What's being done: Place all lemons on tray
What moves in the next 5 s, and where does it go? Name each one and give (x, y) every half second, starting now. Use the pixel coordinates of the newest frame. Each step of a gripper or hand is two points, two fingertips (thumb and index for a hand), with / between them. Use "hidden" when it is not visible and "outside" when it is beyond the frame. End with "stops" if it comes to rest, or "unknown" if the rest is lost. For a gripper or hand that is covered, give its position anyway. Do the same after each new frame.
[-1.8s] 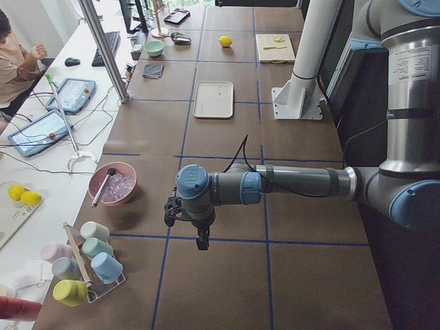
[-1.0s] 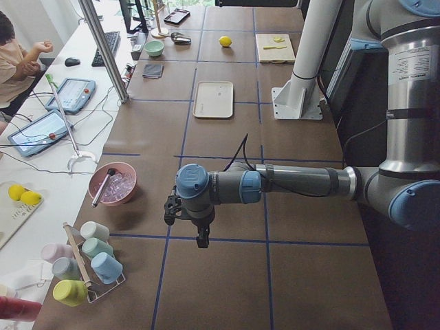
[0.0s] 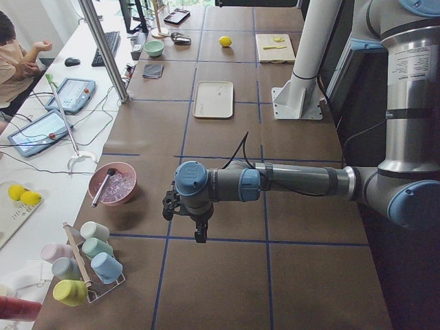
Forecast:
yellow lemon: (225, 42) (225, 42) (225, 42) (225, 42) (225, 42) (225, 42) (225, 42) (224, 43) (221, 46) (219, 54) (218, 69)
hand on the left: (34, 64)/(39, 68) (34, 63)/(39, 67) (34, 61)/(38, 65) (34, 60)/(38, 64) (32, 58)/(35, 64) (31, 57)/(33, 63) (30, 55)/(31, 62) (30, 55)/(31, 61) (30, 55)/(31, 61) (29, 56)/(31, 62) (28, 60)/(30, 67)
hand on the right: (47, 42)/(52, 43) (38, 39)/(43, 40) (29, 37)/(34, 37) (20, 35)/(24, 33) (18, 36)/(22, 34) stops
robot's right gripper: (221, 9)/(220, 5) (221, 10)/(220, 5) (221, 13)/(220, 9) (222, 25)/(223, 20) (223, 34)/(226, 29) (223, 40)/(225, 34) (223, 44)/(226, 38) (224, 47)/(226, 40) (223, 48)/(225, 43) (216, 61)/(218, 57) (215, 78)/(216, 73)

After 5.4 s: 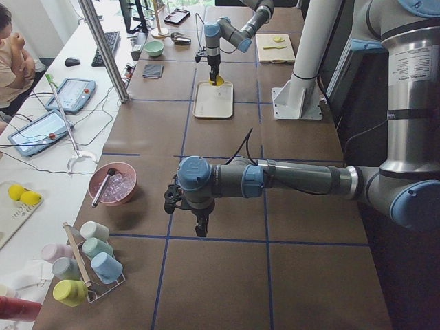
hand on the right: (14, 37)/(18, 35) (15, 34)/(18, 31) (17, 32)/(19, 27) stops
robot's left gripper: (205, 232)/(208, 207) (205, 231)/(208, 206) (205, 231)/(208, 206) (205, 231)/(208, 206) (204, 227)/(207, 202) (206, 208)/(209, 186) (212, 191)/(216, 172) (215, 188)/(220, 171) (212, 189)/(217, 173) (213, 191)/(218, 175) (215, 191)/(219, 176)
robot's right gripper: (215, 86)/(217, 80) (216, 91)/(218, 85) (216, 92)/(218, 85) (215, 91)/(218, 82) (216, 71)/(219, 64) (217, 51)/(219, 45) (217, 47)/(219, 41) stops

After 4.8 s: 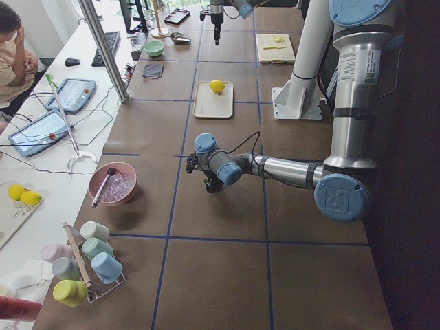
dark green lemon: (214, 182) (207, 160) (204, 138) (208, 113) (212, 100) (214, 103) stops
hand on the left: (32, 58)/(34, 65) (32, 58)/(34, 65) (32, 57)/(33, 64) (30, 56)/(29, 64) (28, 58)/(25, 65) (24, 62)/(20, 69) (23, 65)/(19, 70) (22, 66)/(18, 70) (21, 68)/(17, 70) stops
hand on the right: (17, 31)/(19, 26) (17, 31)/(19, 26) (17, 32)/(19, 27) (16, 33)/(18, 29) (15, 35)/(17, 31) (15, 36)/(18, 31) (15, 37)/(19, 33) (16, 38)/(19, 35) (16, 39)/(20, 37) stops
robot's left gripper: (214, 192)/(219, 175) (213, 183)/(216, 172) (209, 140)/(210, 129) (216, 108)/(217, 99) (213, 107)/(214, 99) (215, 110)/(216, 102) (217, 110)/(218, 102) (216, 109)/(217, 98) (209, 112)/(211, 99) (201, 140)/(207, 126) (184, 196)/(194, 177)
robot's right gripper: (217, 47)/(219, 41) (217, 47)/(219, 41) (217, 46)/(219, 40) (218, 46)/(219, 40) (218, 46)/(219, 39) (218, 45)/(220, 39) (218, 45)/(220, 39) (218, 45)/(219, 38) (217, 37)/(218, 31) (217, 24)/(217, 18) (219, 16)/(218, 10)

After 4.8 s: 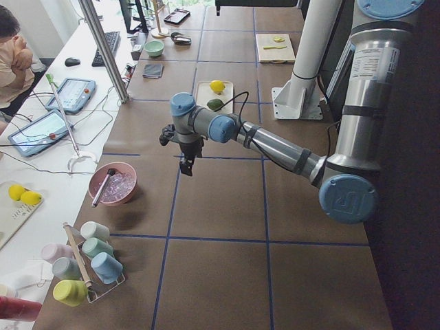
robot's left gripper: (190, 177)/(199, 160) (180, 229)/(191, 206) (188, 239)/(195, 215) (196, 244)/(200, 219) (203, 243)/(204, 218) (213, 242)/(216, 217) stops
robot's right gripper: (218, 18)/(218, 12) (221, 12)/(220, 6) (224, 9)/(223, 4) (224, 8)/(223, 3) (223, 8)/(223, 3) (224, 9)/(223, 4) (224, 10)/(223, 5) (221, 11)/(221, 6) stops

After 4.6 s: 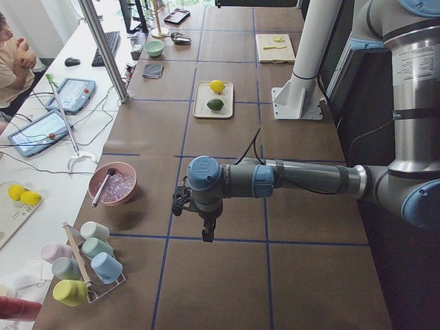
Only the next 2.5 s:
hand on the left: (23, 67)/(19, 66) (23, 68)/(17, 67) (22, 68)/(16, 67) (22, 68)/(19, 68) (24, 66)/(25, 68) (26, 64)/(31, 68)

